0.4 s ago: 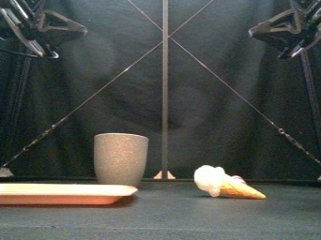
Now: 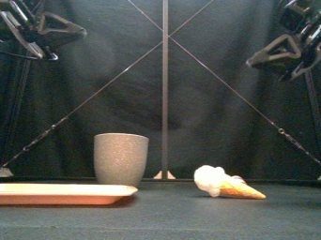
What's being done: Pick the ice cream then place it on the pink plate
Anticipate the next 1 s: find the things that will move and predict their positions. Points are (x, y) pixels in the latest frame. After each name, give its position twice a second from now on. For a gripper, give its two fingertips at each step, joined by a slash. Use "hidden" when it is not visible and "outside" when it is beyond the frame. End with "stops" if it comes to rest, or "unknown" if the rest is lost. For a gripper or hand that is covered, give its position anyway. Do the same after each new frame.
right gripper: (247, 63)/(249, 65) (239, 119)/(243, 122) (224, 170)/(227, 172)

